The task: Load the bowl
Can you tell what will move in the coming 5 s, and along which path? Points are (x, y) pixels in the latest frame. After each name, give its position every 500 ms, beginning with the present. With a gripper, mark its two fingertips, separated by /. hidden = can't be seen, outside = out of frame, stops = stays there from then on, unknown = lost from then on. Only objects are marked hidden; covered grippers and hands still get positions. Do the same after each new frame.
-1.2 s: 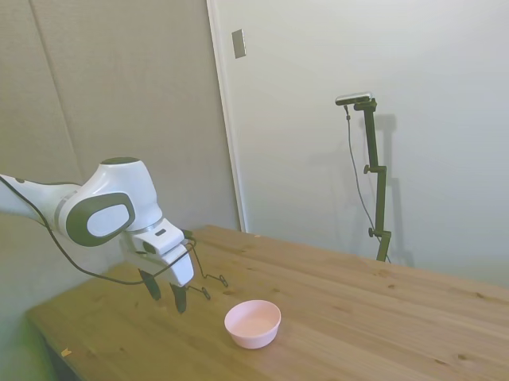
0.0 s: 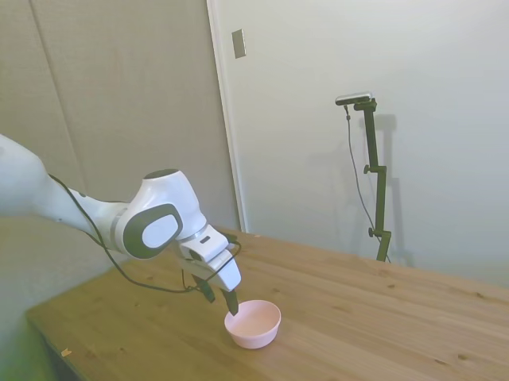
pink bowl: (253, 324) (253, 324) (253, 324) (252, 319) (244, 292) (220, 258) (206, 257) (204, 259) (203, 261) (203, 264) (203, 266)
robot gripper: (212, 302)/(235, 315) (229, 310)/(248, 323) (235, 315)/(248, 325) (236, 312)/(242, 317) (228, 284)/(231, 286) (204, 248)/(207, 250) (189, 245)/(192, 247) (187, 247)/(190, 248) (186, 248)/(189, 250) (186, 251)/(189, 252) (186, 252)/(190, 254)

